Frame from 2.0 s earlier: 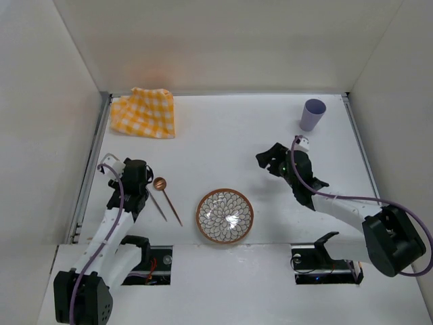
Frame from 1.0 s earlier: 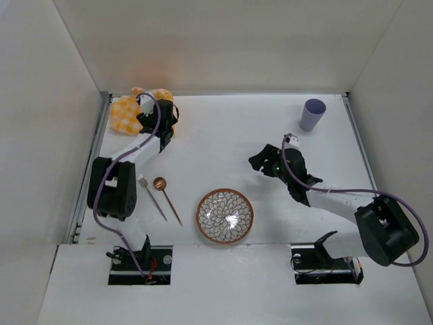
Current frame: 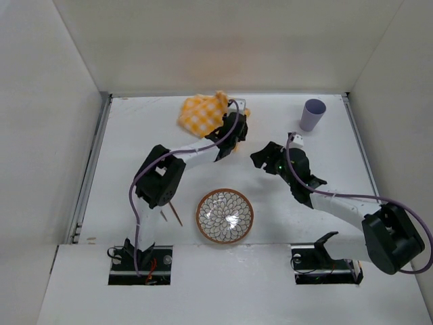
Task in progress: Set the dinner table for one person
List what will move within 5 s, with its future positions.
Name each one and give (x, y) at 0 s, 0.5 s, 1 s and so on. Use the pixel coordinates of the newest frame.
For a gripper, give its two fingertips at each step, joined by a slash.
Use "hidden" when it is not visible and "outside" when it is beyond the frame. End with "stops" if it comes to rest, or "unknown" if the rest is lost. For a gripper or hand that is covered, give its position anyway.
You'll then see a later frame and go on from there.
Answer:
yellow checkered cloth: (212, 119) (222, 122) (222, 122) (222, 122) (222, 125) (219, 129) (211, 136) (207, 141) (206, 141) (215, 145) (221, 139)
robot's left gripper: (234, 128)/(241, 129) (214, 110)/(228, 107) (211, 105)/(223, 97) (218, 102)/(230, 93) (225, 112)/(227, 110) (200, 118)/(202, 117) (184, 165)/(187, 164) (185, 177)/(189, 175) (169, 168)/(183, 160) (167, 169)/(181, 160) (185, 150)/(188, 148)
robot's right gripper: (252, 154)/(264, 158) (255, 153)/(267, 158) (250, 156)/(264, 161) (246, 158)/(260, 162) (245, 158)/(259, 161) (247, 157)/(262, 161) (243, 148)/(260, 152) (219, 125)/(238, 126) (221, 125)/(223, 125) (251, 129)/(253, 129) (266, 139)/(266, 140)

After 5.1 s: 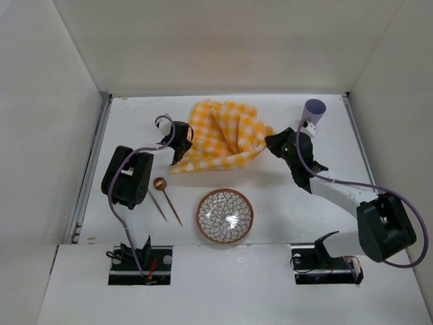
yellow checkered cloth: (222, 137) (227, 130) (238, 143) (240, 146) (237, 146) (232, 147) (232, 147) (232, 147) stops
robot's left gripper: (183, 145)/(185, 143) (169, 137)/(170, 135) (172, 143)/(182, 135) (187, 138)/(193, 135) (179, 143)/(181, 141) (171, 145)/(180, 139) (166, 187)/(175, 181) (176, 189)/(179, 187) (171, 192)/(173, 190) (169, 180)/(179, 174) (167, 166)/(177, 159)
robot's right gripper: (267, 137)/(268, 137) (278, 129)/(278, 130) (286, 169)/(289, 172) (288, 167)/(299, 177) (280, 171)/(292, 179) (279, 169)/(288, 175) (280, 172)/(287, 176) (275, 172)/(285, 178) (254, 192)/(269, 195) (243, 212)/(257, 212) (240, 215)/(240, 215)

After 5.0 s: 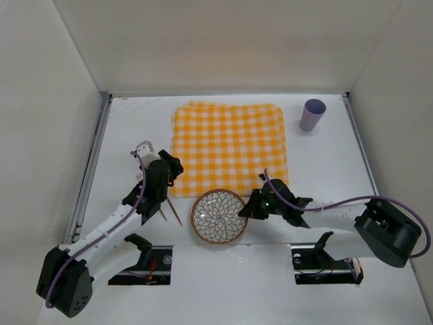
patterned plate with brown rim: (219, 216) (210, 164) (227, 143) (228, 147) stops
purple cup: (312, 114) (312, 114) (312, 114) (312, 114) (312, 114) (312, 114) (311, 113) (299, 100) (284, 96) (267, 110) (268, 112)
robot's left gripper: (167, 165)/(177, 159) (163, 159)/(173, 151) (162, 159)/(171, 151) (158, 160)/(167, 152) (160, 160)/(168, 152) (174, 162)/(185, 156) (176, 163)/(187, 158) stops
robot's right gripper: (239, 214)/(239, 214) (231, 163)/(231, 163) (245, 149)/(245, 149) (245, 152)/(246, 153) (249, 143)/(259, 149) (318, 99)/(323, 103) (321, 109)/(329, 115) (325, 114)/(325, 114) (288, 92)/(289, 93) (278, 106)/(279, 106) (273, 106)/(283, 108)

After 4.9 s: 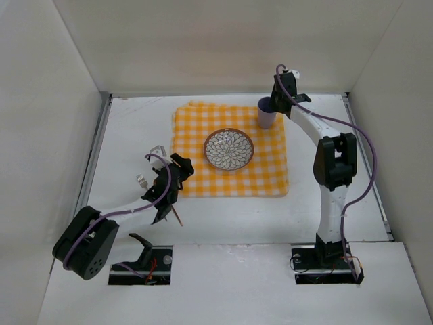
copper spoon: (167, 198) (167, 198) (167, 198) (167, 198) (167, 199) (175, 197) (190, 194) stops
robot's left gripper: (178, 165)/(189, 159) (178, 161)/(188, 156) (168, 174)/(174, 171) (165, 200)/(171, 197) (168, 204)/(170, 203) (166, 188)/(169, 187) (208, 168)/(210, 167) (191, 193)/(197, 191) (195, 197)/(200, 195) (191, 204)/(195, 202) (190, 202)/(194, 200)
robot's right gripper: (274, 107)/(282, 108) (279, 87)/(296, 92) (250, 150)/(250, 150) (251, 164)/(253, 164) (246, 166)/(248, 167) (251, 161)/(258, 161) (266, 156)/(274, 159) (261, 161)/(269, 164) stops

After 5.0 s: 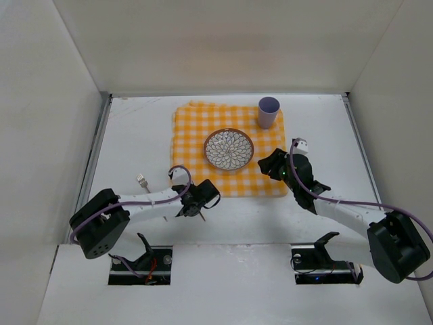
copper spoon: (188, 196) (183, 202) (212, 172) (258, 148) (264, 155) stops
robot's left gripper: (190, 202)/(194, 200) (185, 207)/(187, 206) (207, 170)/(211, 170) (262, 150)/(265, 150) (264, 160)/(266, 160) (265, 160)/(267, 159) (260, 163)/(268, 162) (190, 160)/(193, 159) (147, 201)/(152, 198) (151, 200)/(155, 197) (153, 199)/(156, 197)
robot's right gripper: (259, 161)/(268, 164) (259, 160)/(268, 162) (270, 152)/(280, 156) (289, 151)/(298, 158) (293, 149)/(302, 157) (291, 151)/(300, 159) (291, 151)/(300, 159) (291, 155)/(292, 155) (286, 156)/(288, 157) (280, 159)/(283, 161) (278, 160)/(282, 162)

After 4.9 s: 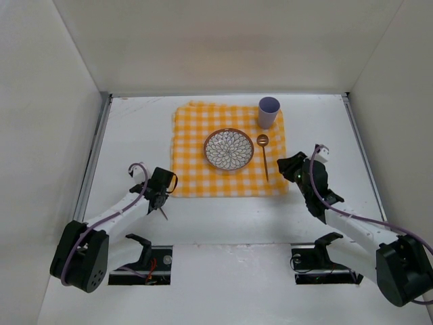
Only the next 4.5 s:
silver fork: (152, 196) (159, 184) (187, 152) (191, 153) (191, 156) stops
robot's left gripper: (153, 200)/(157, 197) (157, 188)/(159, 186) (187, 153)/(190, 153) (190, 155)/(193, 156) (190, 158)/(192, 158) (190, 160)/(193, 160) (186, 161)/(195, 162) (167, 155)/(180, 150) (155, 183)/(166, 174) (158, 190)/(168, 182)
robot's right gripper: (278, 160)/(282, 162) (278, 160)/(281, 162) (278, 160)/(281, 162) (277, 160)/(281, 163) (276, 159)/(280, 162) (276, 159)/(280, 162) (274, 158)/(282, 162) (277, 160)/(279, 161) (303, 161)/(312, 168) (301, 162)/(311, 170)

